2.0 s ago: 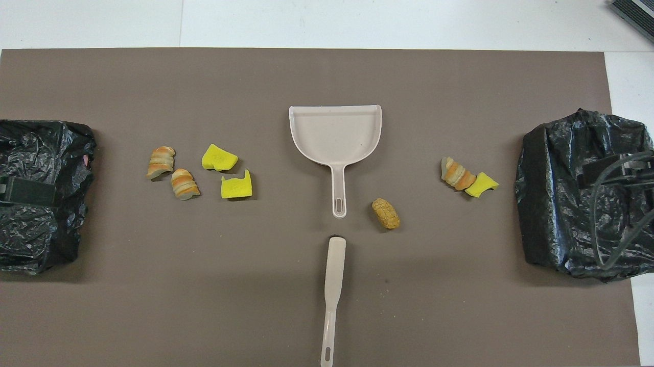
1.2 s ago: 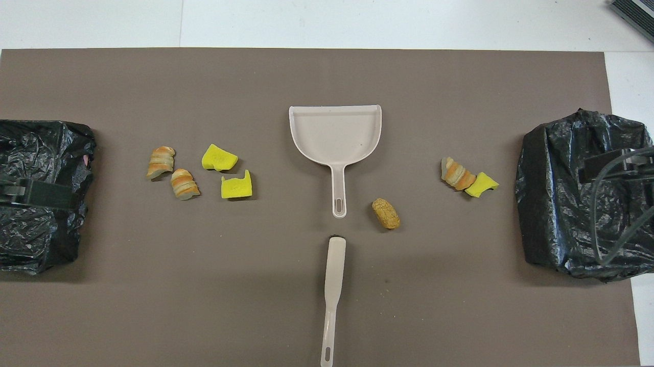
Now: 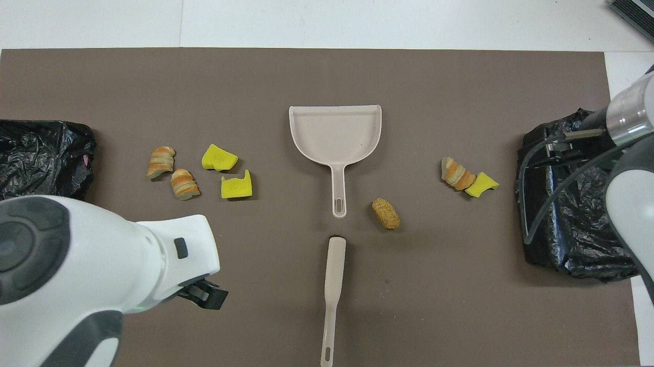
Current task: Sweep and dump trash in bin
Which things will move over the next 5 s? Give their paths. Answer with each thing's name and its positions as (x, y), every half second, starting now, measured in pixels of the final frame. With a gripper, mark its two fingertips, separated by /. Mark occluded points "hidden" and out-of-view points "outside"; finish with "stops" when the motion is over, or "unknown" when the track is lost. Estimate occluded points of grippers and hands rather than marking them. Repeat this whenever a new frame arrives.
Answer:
beige hand brush: (332, 298) (332, 298) (332, 298) (332, 298) (332, 298) (332, 298) (327, 299) (272, 283) (204, 243) (145, 189) (129, 171)
robot's left gripper: (214, 291)/(166, 266) (259, 309)/(215, 285) (316, 323)/(276, 299) (353, 328)/(316, 308) (355, 340)/(321, 321) (347, 333)/(321, 319) (323, 324)/(313, 319) (276, 319)/(265, 313) (206, 278)/(194, 275) (130, 211)/(118, 209) (123, 196)/(111, 193)
robot's right gripper: (575, 160)/(521, 164) (573, 153)/(520, 157) (528, 145)/(480, 149) (465, 141)/(422, 143) (457, 142)/(415, 144) (456, 143)/(415, 145) (456, 141)/(414, 144) (431, 144)/(390, 144) (383, 163)/(343, 161) (353, 194)/(315, 195) (349, 192)/(332, 192)

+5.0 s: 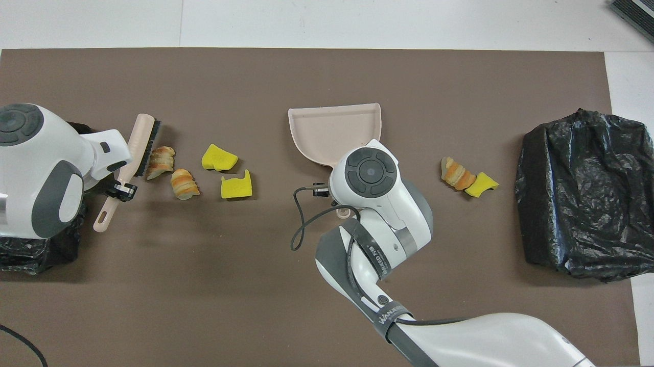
beige dustpan: (336, 146) (334, 146) (331, 153) (325, 184) (333, 195) stops
beige hand brush: (128, 170) (140, 193) (178, 212) (174, 206) (191, 212) (249, 230) (282, 246) (257, 254) (242, 255) (256, 253) (263, 258)
striped bread piece: (161, 162) (170, 168) (207, 186) (215, 190) (216, 190) (271, 203) (313, 214) (322, 217) stops
striped bread piece: (185, 185) (190, 190) (210, 213) (220, 217) (220, 217) hidden hidden hidden (255, 239) hidden hidden
yellow sponge chunk: (219, 158) (219, 158) (224, 158) (231, 158) (231, 158) (256, 159) (273, 159) stops
notched yellow and green sponge piece: (237, 186) (237, 186) (237, 186) (240, 186) (240, 186) (289, 187) (328, 191) (337, 193) stops
robot's left gripper: (123, 197)/(112, 194) (131, 220)/(120, 217) (185, 240)/(174, 238) (170, 227)/(158, 229) (193, 234)/(182, 235) (255, 252)/(245, 251) (303, 273)/(292, 271) (263, 266)/(251, 269) (254, 275)/(243, 280) (280, 266)/(270, 270) (259, 298)/(248, 303)
robot's right gripper: (348, 192)/(333, 192) (349, 191)/(336, 193) (370, 189)/(360, 197) (383, 195)/(380, 207) (391, 193)/(390, 206) (391, 191)/(390, 204) stops

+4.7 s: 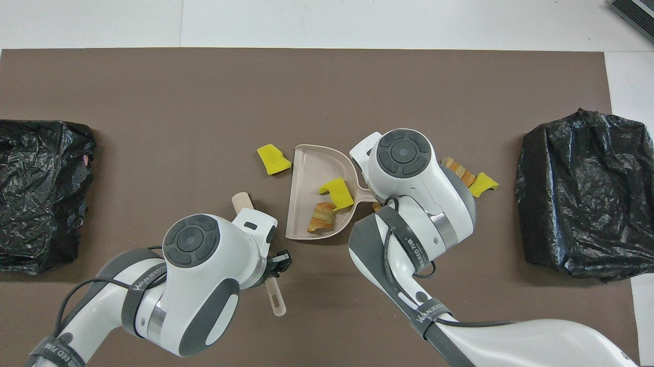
beige dustpan: (331, 194) (329, 196) (327, 199) (327, 199) (327, 199) (329, 200) (332, 202) (332, 201) (331, 200) (331, 195) (342, 186)
beige hand brush: (260, 252) (266, 263) (275, 269) (291, 247) (264, 213) (236, 176) (254, 193) (274, 223) (265, 214) (207, 184) (155, 180)
striped bread piece: (322, 217) (322, 220) (322, 223) (322, 223) (322, 223) (324, 224) (326, 227) (327, 227) (328, 225) (327, 221) (337, 214)
striped bread piece: hidden hidden (276, 221) (292, 199) (291, 199) (294, 200) (300, 211) (305, 232) (304, 228) (302, 223) (311, 216)
yellow sponge chunk: (273, 159) (271, 160) (270, 161) (270, 161) (270, 161) (273, 164) (285, 179) (306, 204) (310, 199) (306, 186) (316, 176)
notched yellow and green sponge piece: (337, 193) (335, 195) (333, 197) (333, 197) (333, 197) (336, 198) (339, 200) (339, 199) (338, 197) (338, 192) (349, 183)
robot's left gripper: (275, 273)/(265, 277) (256, 308)/(245, 313) (291, 288)/(281, 293) (319, 272)/(308, 274) (261, 233)/(249, 230) (216, 188)/(206, 183) (242, 215)/(233, 209) (275, 262)/(265, 256) (269, 237)/(257, 235) (214, 212)/(201, 212) (151, 206)/(138, 206)

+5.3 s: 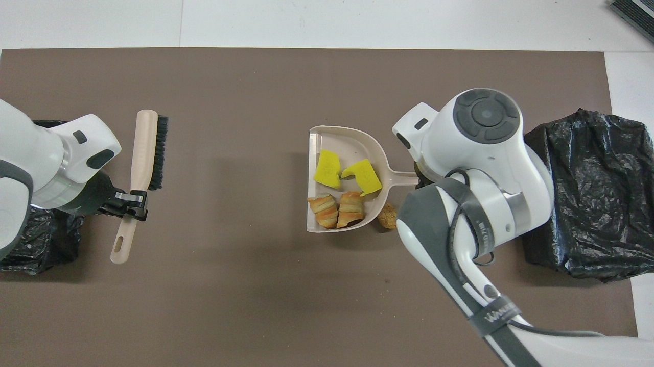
beige dustpan: (357, 179) (428, 174) (531, 181) (620, 201) (649, 202) (653, 201) (652, 193) (649, 184) (649, 183) (651, 188) (650, 190)
beige hand brush: (139, 181) (209, 221) (287, 260) (330, 282) (339, 290) stops
striped bread piece: (350, 209) (424, 206) (526, 216) (618, 233) (646, 232) (642, 228) (615, 221) (605, 216) stops
striped bread piece: (324, 211) (395, 209) (496, 219) (586, 234) (616, 234) (579, 232) (573, 234) stops
yellow sponge chunk: (328, 169) (398, 164) (497, 170) (587, 188) (621, 189) (630, 185) (623, 178) (607, 169) (591, 166) (596, 171) (596, 171)
notched yellow and green sponge piece: (363, 176) (435, 169) (536, 176) (629, 194) (649, 192) (652, 190) (648, 181) (644, 173) (637, 180) (623, 197) (607, 209)
robot's left gripper: (142, 215)/(129, 215) (203, 251)/(189, 250) (296, 288)/(283, 289) (337, 306)/(325, 306) (347, 315)/(336, 316) (351, 314)/(337, 315) (345, 285)/(305, 292) (273, 230)/(231, 242) (194, 222)/(150, 230) (150, 230)/(105, 235) (117, 222)/(71, 225)
robot's right gripper: (422, 172)/(422, 186) (498, 158)/(499, 173) (601, 162)/(604, 178) outside outside outside outside outside outside outside outside

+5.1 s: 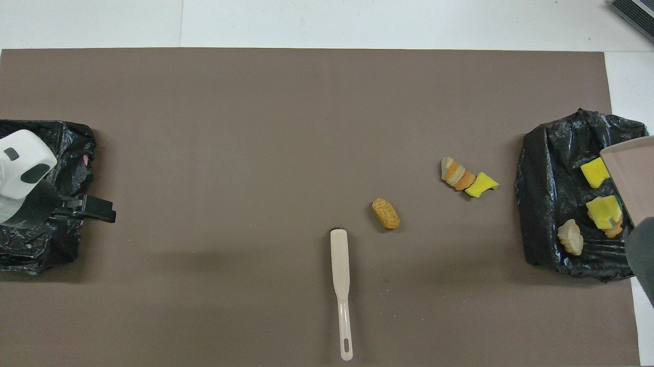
beige dustpan: (650, 191) (618, 190) (574, 167) (523, 139) (444, 126) (378, 128) (342, 135) (327, 141) stops
notched yellow and green sponge piece: (604, 211) hidden hidden (580, 212) hidden (580, 212) stops
robot's left gripper: (110, 217)/(64, 220) (80, 204)/(28, 206) (42, 198)/outside (33, 205)/outside (35, 207)/outside (35, 207)/outside (38, 207)/outside (41, 207)/outside (41, 207)/outside (43, 208)/outside (135, 180)/(80, 178)
robot's right gripper: outside outside outside (583, 190)/(568, 200) (467, 185)/(452, 188) (380, 180)/(366, 179) (337, 188)/(324, 188) (348, 179)/(315, 178) (368, 197)/(326, 197) (368, 253)/(326, 256) (368, 303)/(328, 305)

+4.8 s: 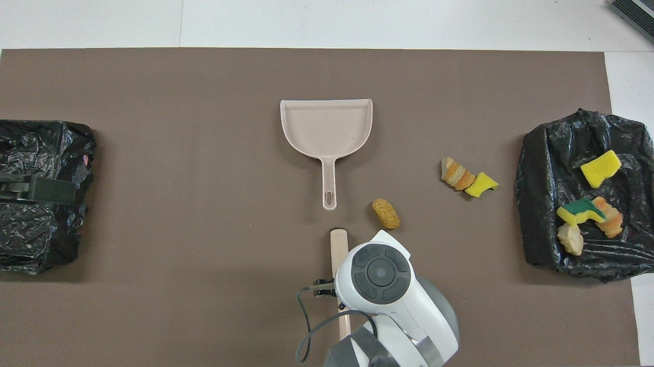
beige dustpan: (327, 141) (327, 141) (327, 141) (327, 141) (327, 141) (327, 141) (325, 136) (313, 136) (310, 158) (313, 188) (320, 209)
beige hand brush: (341, 292) (341, 292) (341, 292) (342, 293) (355, 296) (408, 279) (475, 243) (514, 218) (497, 214) (459, 217) (426, 226)
striped bread piece: (457, 173) (457, 173) (457, 173) (457, 173) (457, 173) (457, 173) (457, 173) (457, 173) (444, 170) (422, 166) (392, 171)
small yellow sponge piece: (481, 185) (481, 185) (481, 185) (481, 185) (481, 185) (481, 185) (481, 185) (481, 185) (467, 185) (437, 188) (407, 197)
robot's left gripper: (76, 196)/(16, 195) (223, 154)/(174, 157) (305, 162)/(262, 161) (331, 171)/(293, 169) (345, 180)/(308, 177) (337, 179)/(314, 178) (324, 178)/(312, 176) (285, 172)/(274, 165) (262, 179)/(257, 167) (264, 205)/(262, 192) (273, 225)/(270, 213)
robot's right gripper: (371, 285)/(330, 288) (364, 315)/(326, 316) (360, 316)/(334, 317) (350, 319)/(339, 320) (355, 325)/(344, 326) (414, 307)/(403, 308) (487, 270)/(475, 270) (534, 238)/(522, 239) (513, 230)/(503, 233) (466, 237)/(456, 239) (431, 247)/(421, 249)

